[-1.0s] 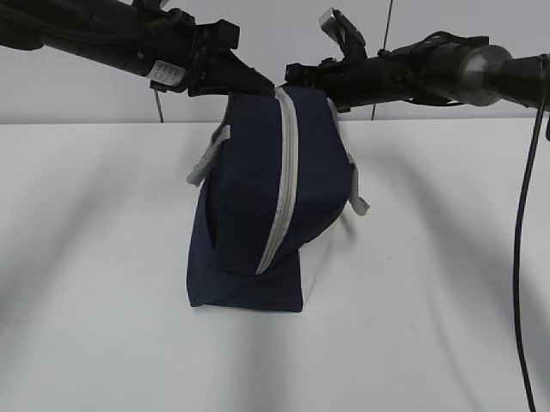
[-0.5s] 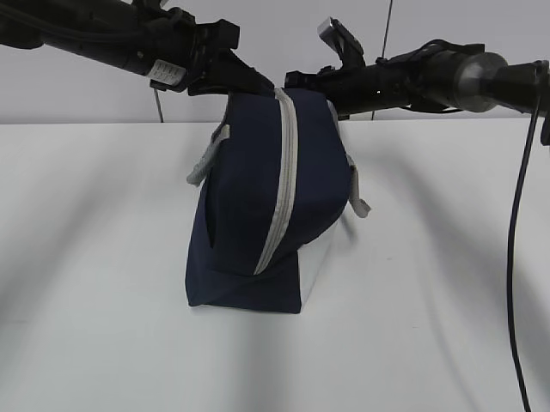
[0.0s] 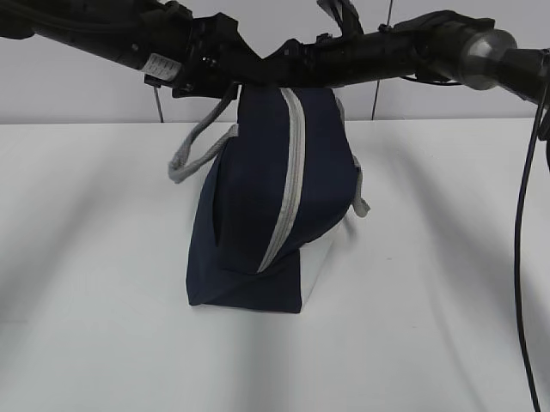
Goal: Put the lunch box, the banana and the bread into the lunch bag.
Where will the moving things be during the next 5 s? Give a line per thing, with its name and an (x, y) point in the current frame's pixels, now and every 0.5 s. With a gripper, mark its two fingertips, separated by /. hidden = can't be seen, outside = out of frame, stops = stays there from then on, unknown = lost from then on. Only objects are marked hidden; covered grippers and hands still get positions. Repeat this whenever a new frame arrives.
robot's left gripper: (245, 90)/(270, 77) (196, 81)/(221, 65) (127, 117)/(156, 108) (27, 133)/(65, 129) outside outside outside stops
robot's right gripper: (254, 74)/(273, 81) (260, 34)/(280, 43) (286, 19)/(311, 28) (366, 22)/(401, 20) (412, 102)/(454, 88) (421, 158)/(463, 130) (443, 207)/(484, 176) (449, 297)/(490, 264) (502, 367)/(533, 321) outside outside

